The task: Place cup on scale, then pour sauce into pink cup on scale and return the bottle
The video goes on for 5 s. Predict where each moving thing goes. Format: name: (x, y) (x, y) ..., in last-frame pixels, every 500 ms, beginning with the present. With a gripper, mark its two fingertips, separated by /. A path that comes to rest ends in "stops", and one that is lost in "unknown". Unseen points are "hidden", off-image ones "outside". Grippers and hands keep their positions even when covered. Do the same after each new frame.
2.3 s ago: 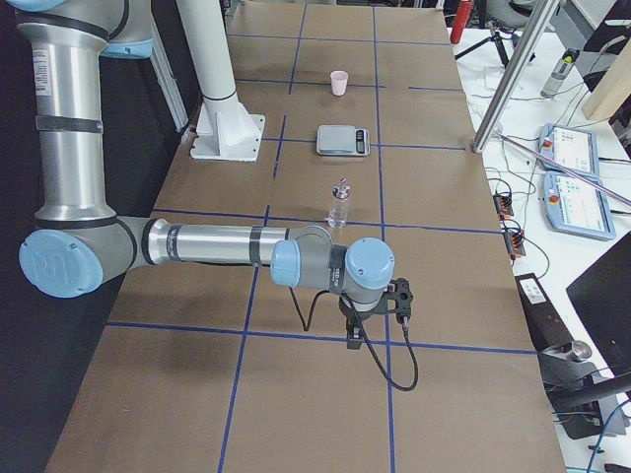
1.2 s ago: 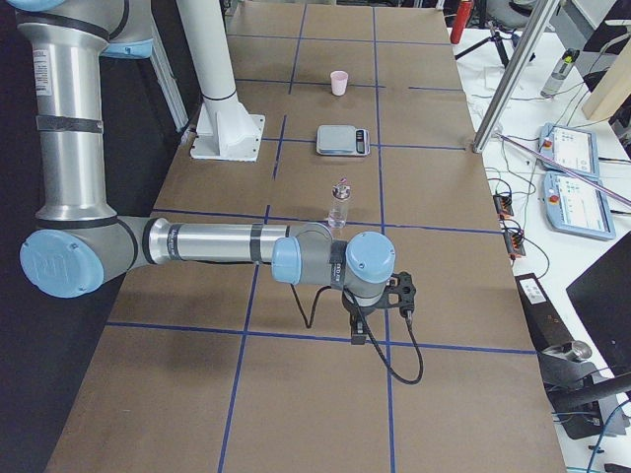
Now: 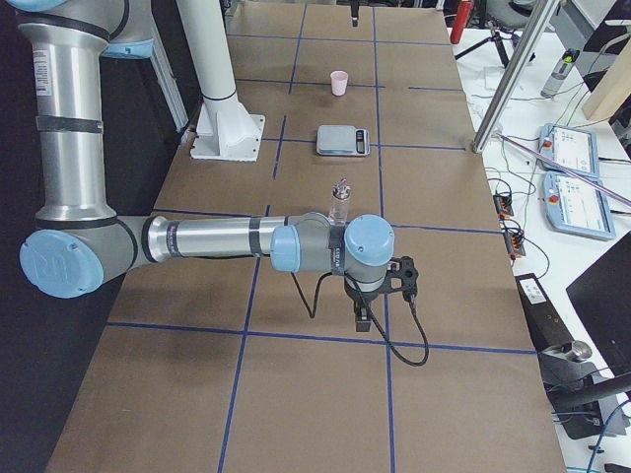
pink cup: (339, 83) (339, 83) (339, 83) (339, 83) (339, 83) (339, 83) (339, 81) (339, 76) (341, 97) (342, 118) (341, 122)
robot's left gripper: (358, 19)/(357, 26) (344, 46)/(346, 54) (335, 63)/(337, 71) (336, 67)/(339, 76) (337, 70)/(339, 78) (339, 76)/(339, 78) (335, 72)/(335, 73) (336, 68)/(337, 68) (342, 89)/(343, 89) (338, 113)/(339, 113) (336, 120)/(336, 120)
robot's right gripper: (358, 287)/(360, 323) (364, 279)/(367, 314) (362, 277)/(365, 312) (364, 275)/(367, 310) (366, 273)/(368, 308) (366, 273)/(368, 308) (366, 272)/(369, 307) (366, 271)/(369, 306) stops

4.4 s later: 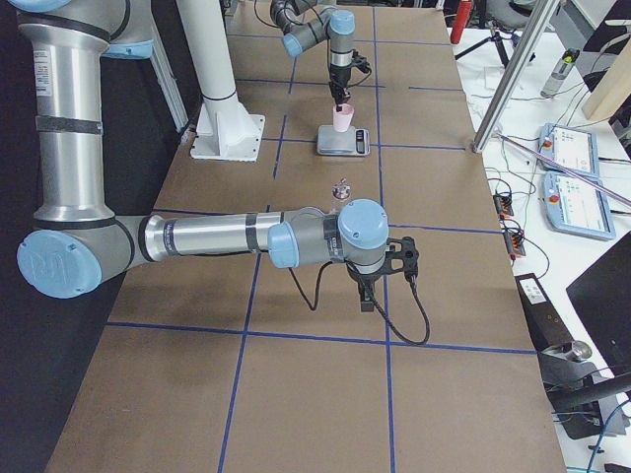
robot's left gripper: (339, 109)/(340, 110) (336, 119)/(337, 119) (336, 120)/(336, 120) (332, 110)/(339, 119) (331, 91)/(338, 102) (331, 75)/(337, 84) (332, 64)/(337, 73) (337, 56)/(340, 66) (346, 36)/(346, 47) (357, 12)/(351, 25) outside
robot's right gripper: (365, 267)/(367, 302) (365, 267)/(367, 302) (365, 267)/(368, 302) (365, 266)/(368, 301) (357, 219)/(357, 252) (328, 159)/(324, 188) (311, 142)/(306, 165) (309, 150)/(304, 171) (315, 172)/(312, 193) (320, 184)/(319, 206) (324, 191)/(323, 212)

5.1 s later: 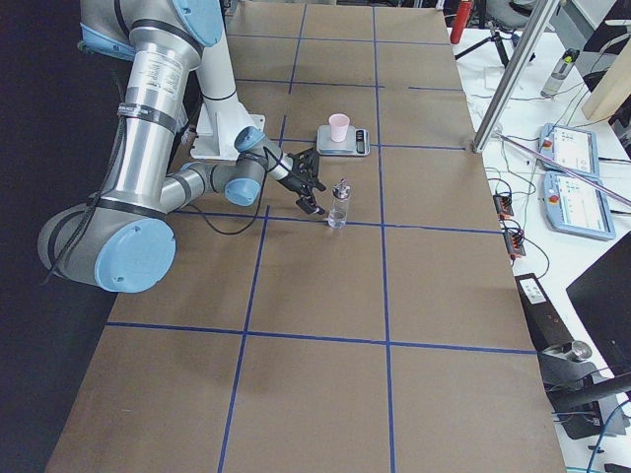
robot's right gripper: (324, 191)/(324, 213) (329, 189)/(328, 210) (333, 191)/(333, 212) (335, 194)/(334, 214) (336, 197)/(336, 217) (337, 198)/(335, 218) (338, 200)/(336, 219) stops

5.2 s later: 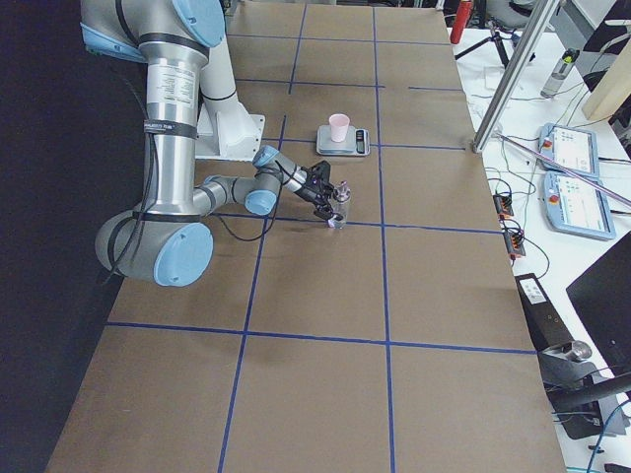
clear glass sauce bottle: (339, 206) (348, 180) (356, 155) (362, 135) (359, 130) (357, 126) (357, 127) (357, 128) (357, 127) (358, 124) (359, 122)
robot's right gripper: (342, 203)/(341, 220) (350, 195)/(351, 208) (359, 166)/(363, 175) (364, 140)/(371, 143) (359, 135)/(370, 131) (356, 135)/(366, 124) (356, 141)/(366, 127) (357, 141)/(366, 127) (357, 138)/(366, 123) (359, 139)/(367, 123) (360, 132)/(366, 115)

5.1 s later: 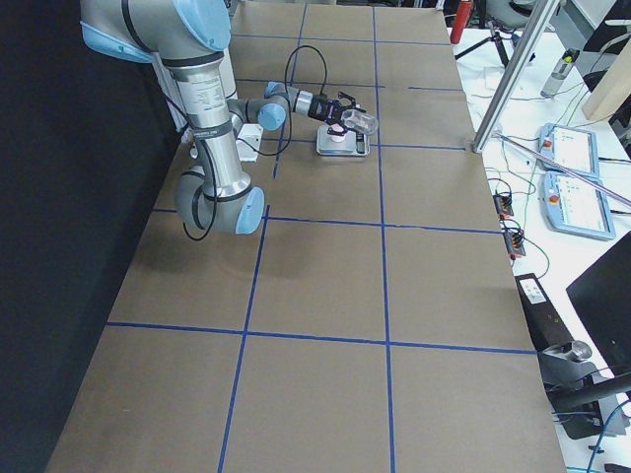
clear glass sauce bottle: (359, 121) (360, 120) (360, 118) (361, 116) (360, 121) (360, 126) (359, 126) (357, 126) (358, 129) (359, 134) (359, 143)
robot's right gripper: (360, 132)/(366, 114) (362, 129)/(367, 111) (363, 127)/(368, 108) (363, 126)/(368, 108) (363, 130)/(368, 112) (362, 134)/(368, 117) (361, 138)/(367, 123) (358, 135)/(365, 124) (357, 131)/(365, 124) (356, 135)/(365, 137) (361, 147)/(370, 153)

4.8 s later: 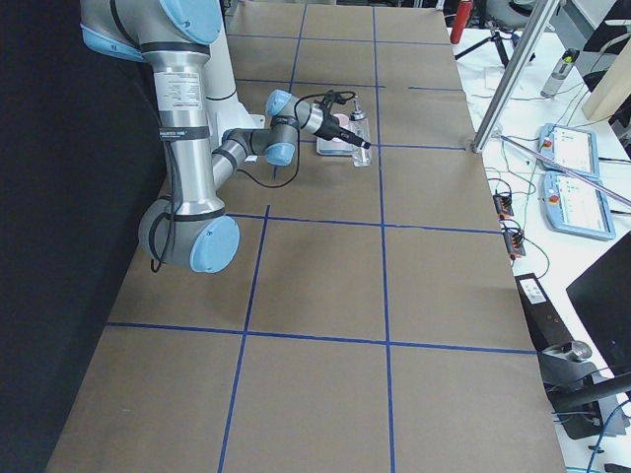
clear glass sauce bottle: (360, 137) (358, 153) (356, 169) (357, 180) (357, 192) (358, 200) (358, 203) stops
robot's right gripper: (360, 141)/(369, 145) (359, 159)/(367, 167) (355, 171)/(363, 183) (354, 182)/(362, 195) (357, 190)/(363, 204) (357, 197)/(364, 211) stops

